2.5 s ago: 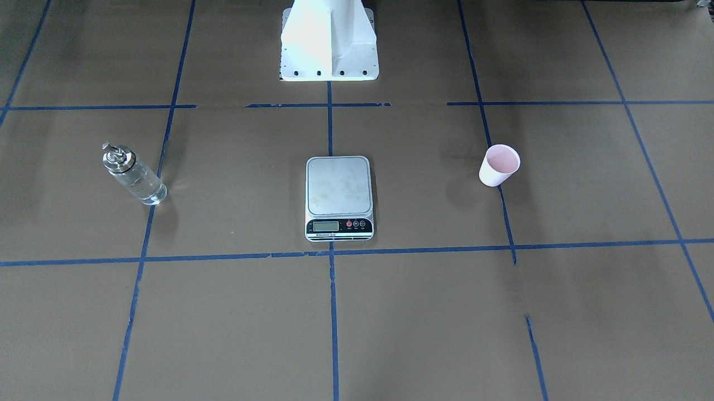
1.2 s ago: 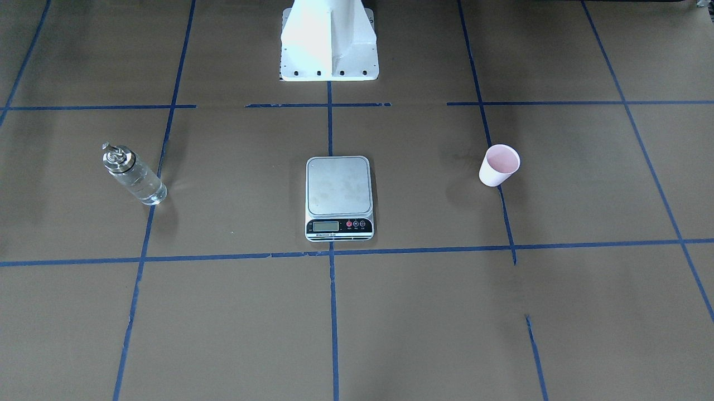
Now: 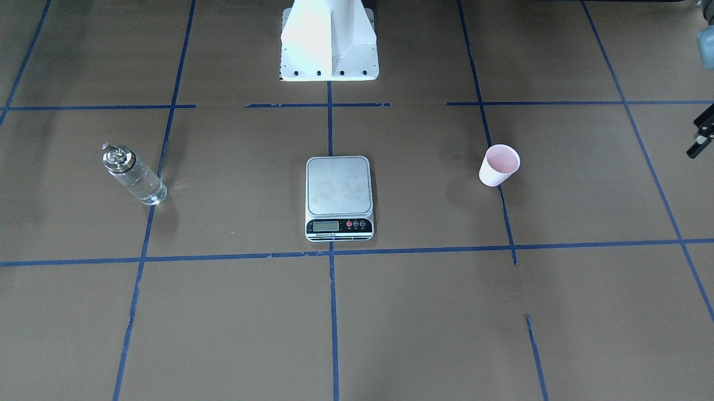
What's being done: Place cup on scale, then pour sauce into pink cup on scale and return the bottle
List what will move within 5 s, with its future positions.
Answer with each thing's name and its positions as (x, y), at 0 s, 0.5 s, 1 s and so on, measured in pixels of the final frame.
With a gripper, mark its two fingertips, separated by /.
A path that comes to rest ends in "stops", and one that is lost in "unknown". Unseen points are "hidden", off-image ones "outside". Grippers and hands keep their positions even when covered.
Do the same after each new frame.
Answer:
pink cup: (499, 165) (499, 165) (499, 165) (499, 165) (497, 165) (485, 163) (405, 165) (375, 168) (347, 172) stops
robot's left gripper: (692, 169)/(648, 151) (588, 159)/(564, 154) (542, 162)/(525, 161) (523, 158)/(506, 156) (510, 158)/(508, 157) (502, 158)/(501, 158) (426, 159)/(425, 159) (367, 159)/(366, 159) (358, 164)/(356, 164) (362, 168)/(349, 168) (385, 164)/(346, 162)

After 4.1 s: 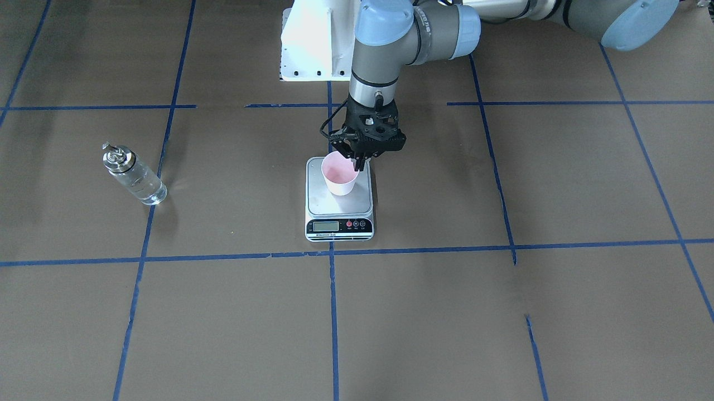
robot's left gripper: (357, 166)/(355, 166) (366, 167)/(346, 168) (399, 163)/(357, 160) (522, 167)/(475, 157) outside/(681, 164) outside outside stops
robot's right gripper: outside outside outside outside (84, 124)/(37, 134) (139, 109)/(93, 116) (153, 118)/(107, 120) (151, 134)/(107, 135) (158, 156)/(116, 158) (156, 162)/(113, 164) (153, 164)/(110, 165)

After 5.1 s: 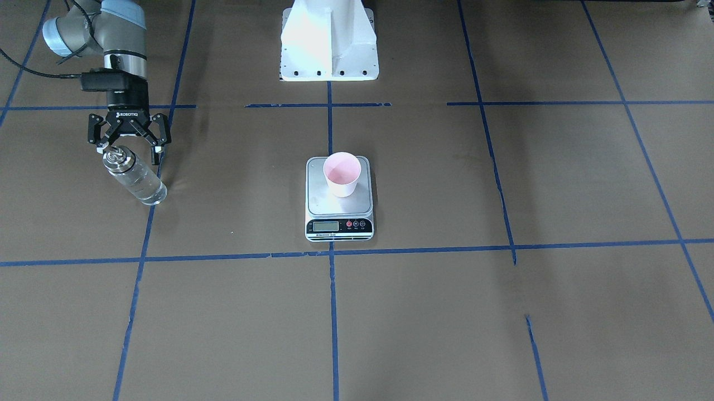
clear glass bottle with metal spout: (135, 175) (135, 175) (135, 175) (137, 175) (139, 172) (141, 170) (161, 172) (185, 174) (213, 178) (240, 182) (264, 185)
robot's right gripper: (155, 165)/(111, 166) (160, 171)/(116, 171) (154, 174)/(111, 174) (149, 178)/(118, 178) (152, 175)/(119, 175) (165, 168)/(129, 169) (176, 171)/(139, 172) (214, 180)/(177, 177) (260, 184)/(231, 178) (279, 194)/(259, 185) (285, 191)/(273, 179)

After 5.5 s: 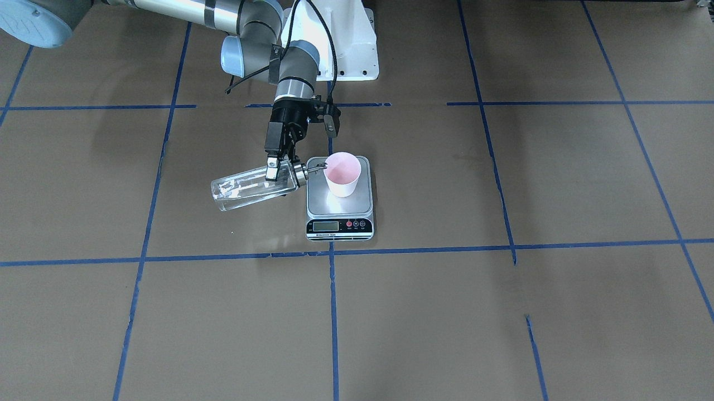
clear glass bottle with metal spout: (261, 185) (261, 180) (261, 177) (261, 176) (261, 174) (261, 174) (263, 173) (269, 172) (276, 170) (277, 160) (256, 156)
robot's right gripper: (279, 192)/(272, 179) (279, 188)/(275, 174) (279, 185)/(278, 169) (279, 184)/(278, 168) (279, 184)/(278, 168) (278, 184)/(278, 168) (278, 184)/(277, 168) (284, 179)/(273, 164) (296, 172)/(273, 164) (307, 151)/(275, 150) (277, 155)/(243, 158)

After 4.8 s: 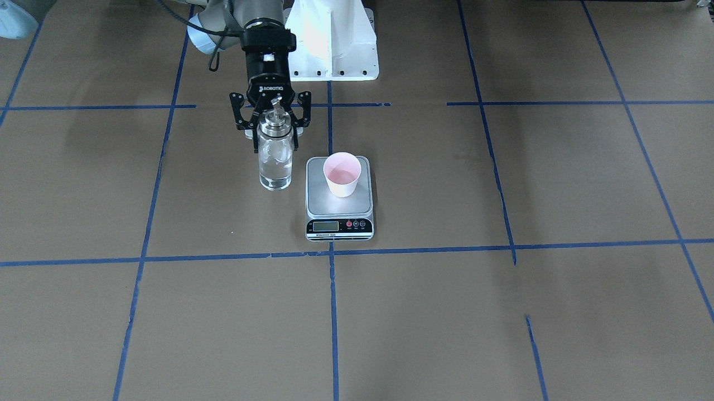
clear glass bottle with metal spout: (276, 148) (228, 167) (197, 176) (176, 179) (158, 182) stops
robot's right gripper: (294, 148)/(260, 150) (248, 169)/(214, 172) (196, 178)/(162, 178) (182, 181)/(149, 181) (172, 187)/(139, 185) (170, 188)/(138, 186) (165, 188)/(133, 186) (164, 188)/(133, 186) (165, 188)/(133, 186) (172, 185)/(129, 182) (174, 183)/(129, 180)

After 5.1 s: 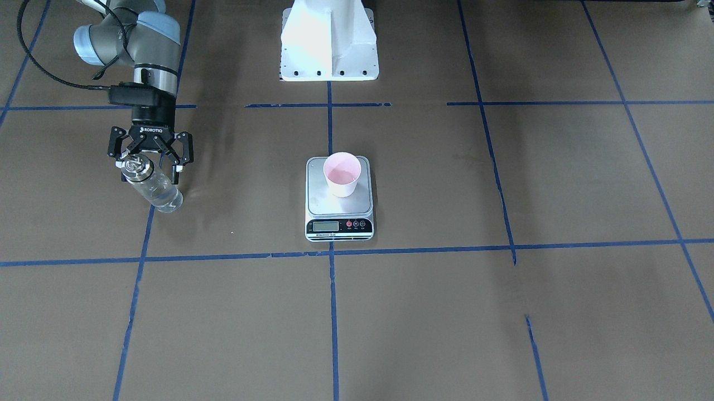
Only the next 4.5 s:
robot's right gripper: (173, 182)/(128, 179) (176, 173)/(132, 170) (180, 160)/(136, 158) (147, 151)/(104, 151) (125, 155)/(80, 154) (78, 180)/(23, 172) (3, 204)/outside outside outside outside

